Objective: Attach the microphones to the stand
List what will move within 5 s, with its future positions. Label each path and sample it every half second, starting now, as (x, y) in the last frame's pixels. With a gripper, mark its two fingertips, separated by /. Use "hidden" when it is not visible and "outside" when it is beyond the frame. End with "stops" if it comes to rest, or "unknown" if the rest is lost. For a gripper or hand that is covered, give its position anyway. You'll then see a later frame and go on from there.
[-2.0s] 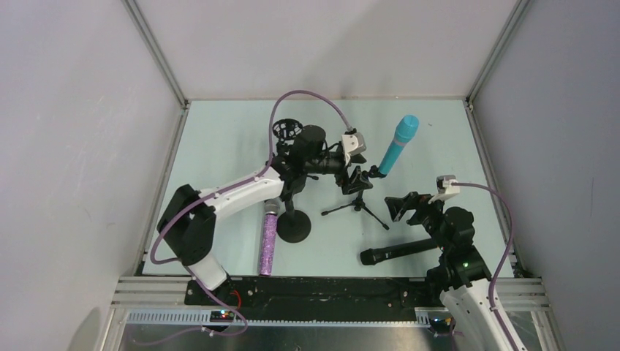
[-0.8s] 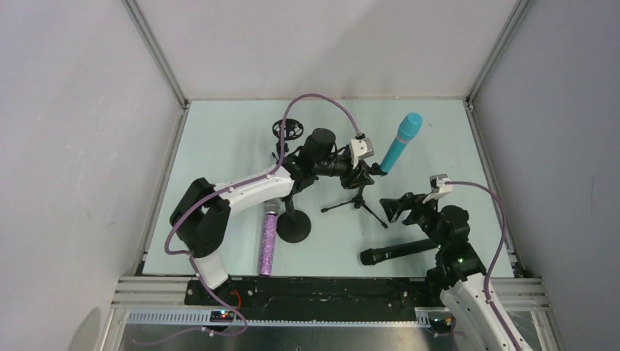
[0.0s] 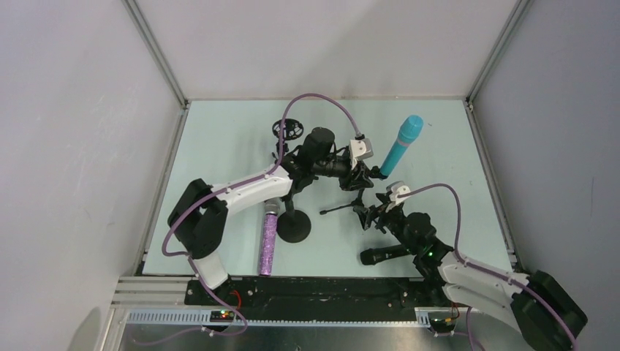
blue microphone: (403, 144) (404, 146) (400, 147) (399, 147) (399, 147) (399, 147) (399, 148) (399, 148) (399, 150) (398, 140) (393, 132)
robot's left gripper: (372, 176)/(374, 185) (372, 177)/(374, 186) (370, 178)/(372, 187) (363, 165)/(369, 193) (361, 165)/(366, 192) (362, 172)/(366, 194) (367, 183)/(367, 187) (366, 183)/(366, 187) (364, 183)/(365, 187) (364, 177)/(365, 180) (362, 173)/(364, 177)
robot's right gripper: (355, 205)/(376, 193) (351, 196)/(368, 188) (357, 189)/(359, 188) (358, 189)/(360, 188) (358, 189)/(360, 188) (357, 189)/(359, 188) (356, 189)/(358, 188) (355, 189)/(357, 188) (351, 188)/(353, 187) (352, 184)/(354, 183) (353, 182)/(355, 181)

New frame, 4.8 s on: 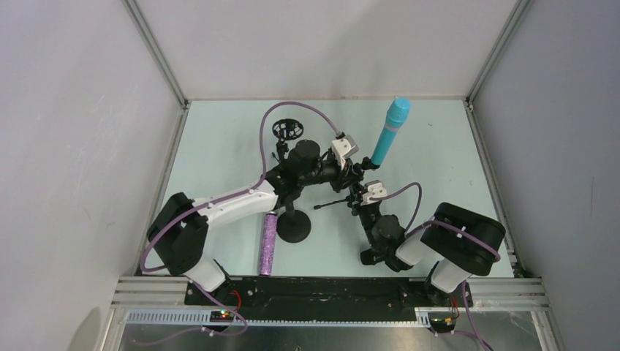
blue microphone: (391, 130) (398, 135) (399, 133) (384, 120) (389, 127) (396, 125) (394, 114) (400, 113) (405, 111) (398, 106) (404, 107)
robot's left gripper: (362, 173)/(364, 176) (367, 178)/(368, 182) (366, 173)/(367, 178) (357, 167)/(360, 170) (360, 173)/(363, 177) (363, 172)/(365, 176) (363, 162)/(367, 166) (370, 165)/(373, 169) (368, 162)/(370, 166) (366, 157)/(370, 160) (374, 161)/(377, 165)

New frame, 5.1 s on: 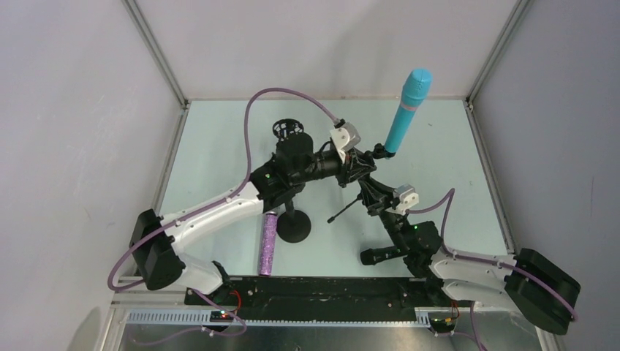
blue microphone: (409, 109) (411, 108) (397, 101) (402, 104) (402, 100) (392, 97) (394, 95) (403, 93) (409, 85) (412, 87) (412, 74)
black tripod stand with clip: (363, 183) (362, 184) (358, 180) (359, 181) (358, 180) (355, 178) (358, 177) (358, 171) (356, 164) (359, 163) (370, 152)
robot's left gripper: (374, 160)/(376, 164) (374, 159)/(376, 163) (364, 153)/(368, 156) (369, 153)/(372, 157) (367, 154)/(369, 158) (359, 148)/(363, 152) (364, 147)/(367, 152) (367, 145)/(370, 150) (367, 134)/(370, 139) (372, 135)/(375, 139) (378, 122)/(382, 126)
robot's right gripper: (361, 176)/(364, 175) (358, 177)/(360, 176) (355, 176)/(358, 175) (358, 175)/(361, 174) (353, 175)/(355, 174) (351, 174)/(354, 173) (356, 172)/(359, 171) (351, 182)/(369, 175) (350, 196)/(376, 182) (351, 198)/(376, 185) (357, 194)/(383, 184)

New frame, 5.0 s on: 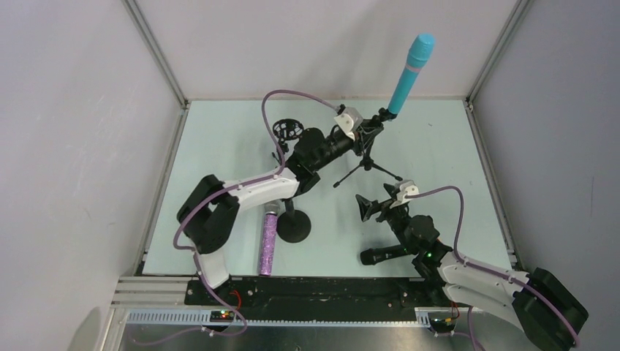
blue microphone: (412, 73) (406, 55) (399, 49) (402, 53) (406, 53) (408, 55) (401, 61) stops
black tripod stand with clip: (371, 151) (376, 135) (376, 125) (375, 127) (376, 128) (378, 130) stops
robot's left gripper: (379, 121)/(382, 125) (381, 104)/(385, 107) (378, 95)/(382, 97) (379, 98)/(383, 100) (378, 97)/(385, 102) (372, 93)/(391, 104) (365, 108)/(386, 122) (363, 80)/(387, 99) (340, 73)/(367, 97) (299, 115)/(326, 137) (280, 154)/(304, 178)
robot's right gripper: (358, 194)/(383, 184) (367, 189)/(393, 183) (369, 189)/(395, 184) (369, 189)/(394, 185) (369, 189)/(394, 185) (369, 190)/(394, 185) (369, 190)/(394, 185) (369, 191)/(394, 186) (368, 192)/(392, 187) stops

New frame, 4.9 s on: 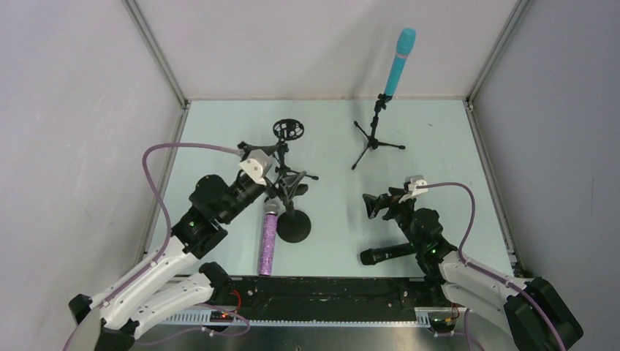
black round-base stand: (294, 216) (294, 216) (294, 216) (294, 215) (294, 214) (296, 213) (313, 198) (330, 183) (337, 182) stops
purple glitter microphone: (268, 238) (268, 238) (268, 238) (268, 238) (266, 238) (254, 238) stops
robot's left gripper: (280, 146)/(305, 170) (280, 177)/(299, 204) (283, 182)/(298, 209) (286, 184)/(297, 204) (292, 186)/(297, 196) (294, 186)/(300, 198) (312, 168)/(317, 181) (336, 150)/(340, 163) (348, 149)/(351, 162) (347, 149)/(351, 165) (346, 138)/(353, 167)

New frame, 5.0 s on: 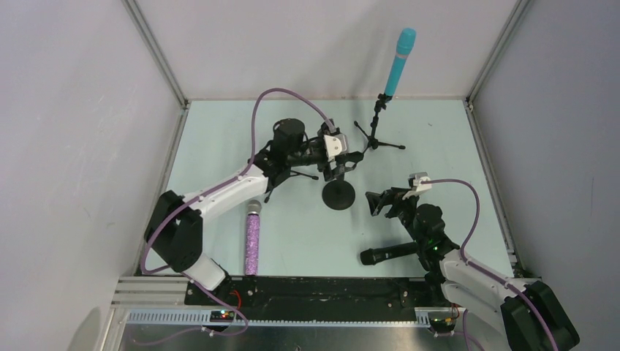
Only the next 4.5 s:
black microphone with orange end: (400, 250) (400, 250) (400, 250) (400, 250) (400, 250) (400, 250) (398, 248) (383, 241) (355, 233) (328, 236)
robot's left gripper: (346, 138)/(353, 167) (332, 141)/(341, 173) (336, 182)/(343, 214) (358, 222)/(361, 251) (374, 235)/(376, 265) (377, 242)/(380, 270) (375, 246)/(377, 261) (364, 242)/(367, 257) (338, 228)/(340, 243) (314, 230)/(315, 246)
robot's right gripper: (368, 192)/(391, 188) (367, 193)/(390, 189) (367, 194)/(390, 191) (370, 192)/(393, 190) (370, 192)/(393, 191) (370, 192)/(393, 191) (370, 192)/(393, 191) (371, 191)/(393, 190) (372, 189)/(394, 189) (357, 195)/(375, 187)

